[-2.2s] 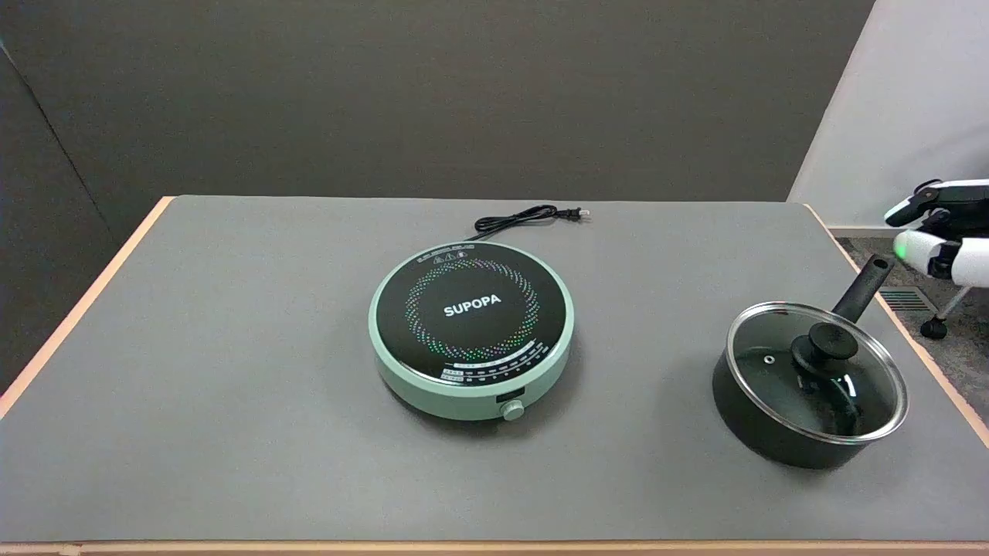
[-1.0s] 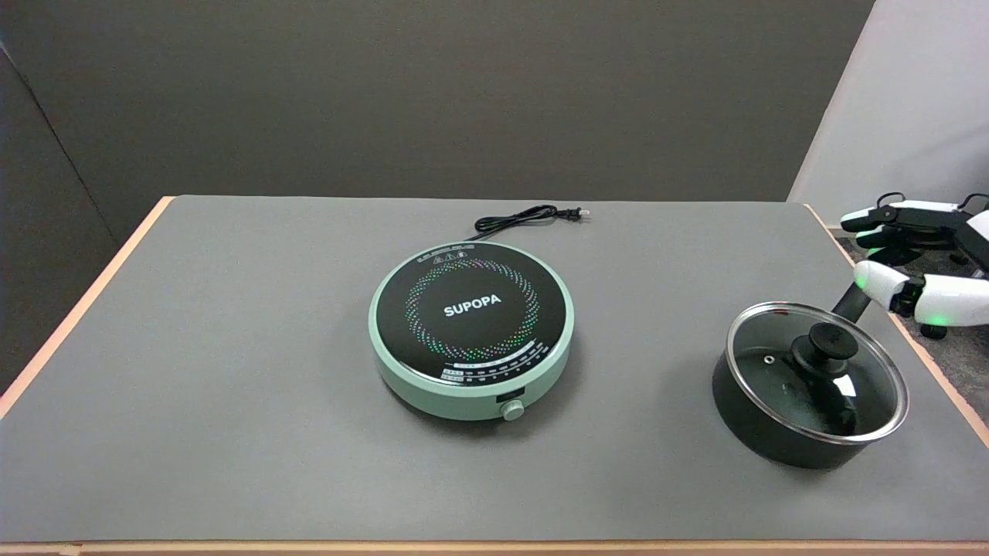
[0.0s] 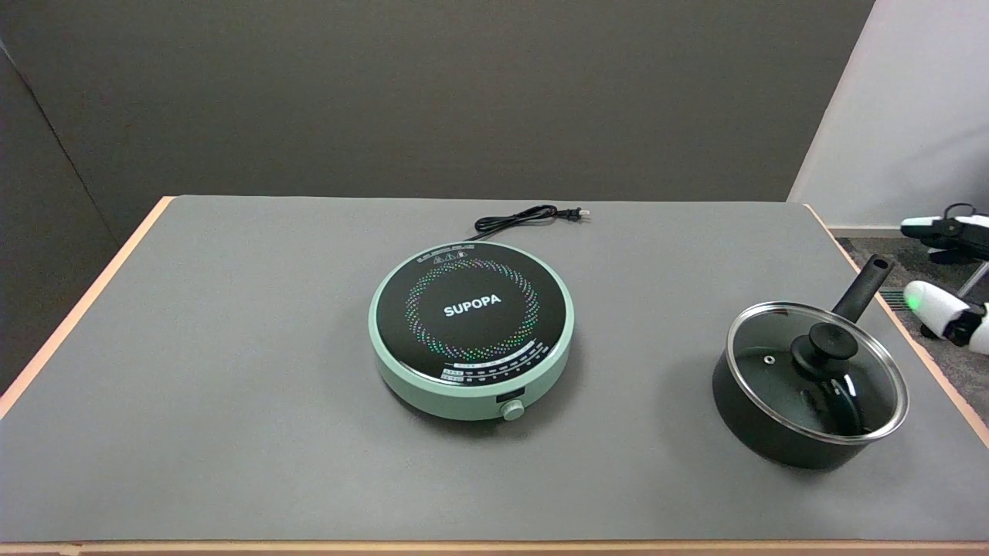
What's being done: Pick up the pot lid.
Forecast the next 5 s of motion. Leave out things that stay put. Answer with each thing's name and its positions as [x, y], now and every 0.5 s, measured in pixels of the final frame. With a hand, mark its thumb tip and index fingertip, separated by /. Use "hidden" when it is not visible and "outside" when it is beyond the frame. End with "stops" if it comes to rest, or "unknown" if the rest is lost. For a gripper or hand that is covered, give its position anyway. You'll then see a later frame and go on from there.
five-fingered robot hand: [906, 289]/[901, 227] [937, 306]/[932, 236] [929, 333]/[920, 259] [884, 355]/[869, 284] [860, 363]/[843, 292] [836, 371]/[817, 300] [830, 369]/[809, 297] [836, 370]/[812, 299] [839, 374]/[810, 304] [831, 372]/[798, 302] [821, 376]/[785, 307]

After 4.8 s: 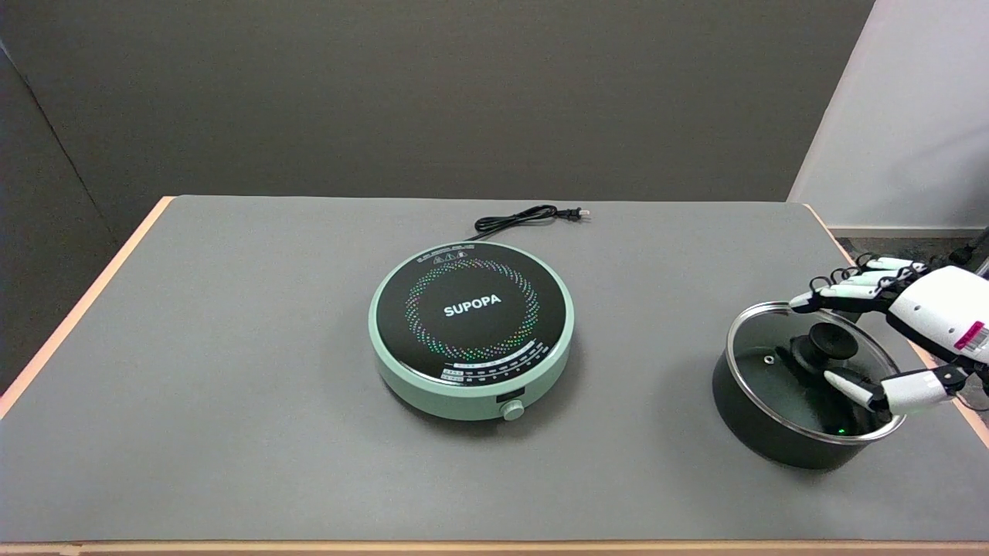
five-fingered robot hand: [824, 374]/[790, 304] [818, 380]/[779, 312] [819, 378]/[782, 317] [819, 375]/[785, 320] [818, 372]/[790, 324] [805, 368]/[802, 332] [800, 363]/[808, 332] [797, 361]/[805, 332] [811, 355]/[780, 324] [816, 357]/[780, 318] [822, 367]/[789, 309]

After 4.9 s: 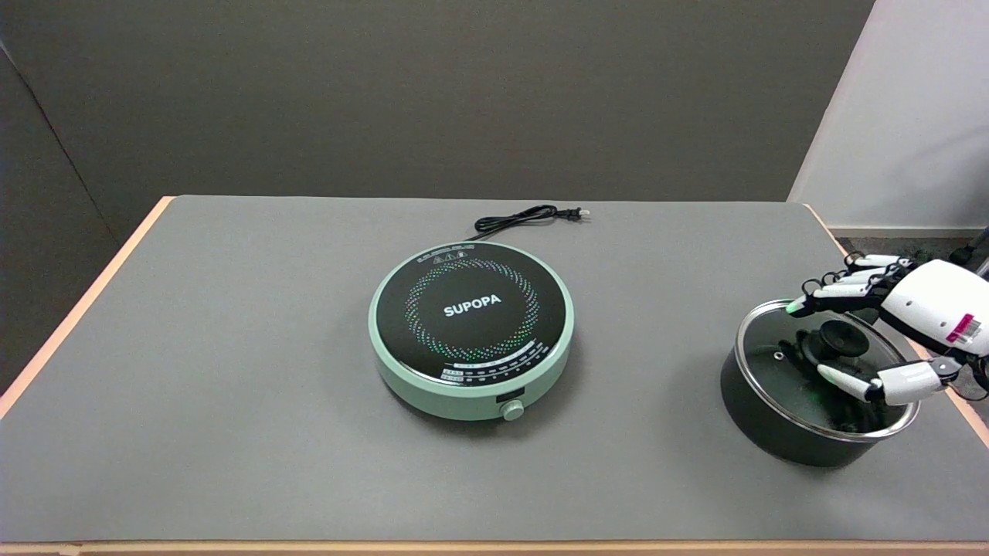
glass pot lid with black knob: [828, 369] [828, 369] [828, 369] [827, 368] [822, 360] [820, 359] [818, 358] [817, 355] [816, 353] [808, 324] [804, 286]
black saucepan: [821, 381] [821, 381] [821, 381] [821, 380] [816, 372] [813, 372] [811, 372] [811, 369] stops
five-fingered robot hand: [819, 368]/[787, 309] [833, 365]/[799, 309] [838, 365]/[800, 312] [836, 361]/[805, 320] [827, 355]/[816, 317] [825, 353]/[801, 319] [824, 351]/[790, 321] [823, 346]/[794, 320] [820, 344]/[793, 320] [819, 333]/[796, 303] [821, 307]/[801, 272]

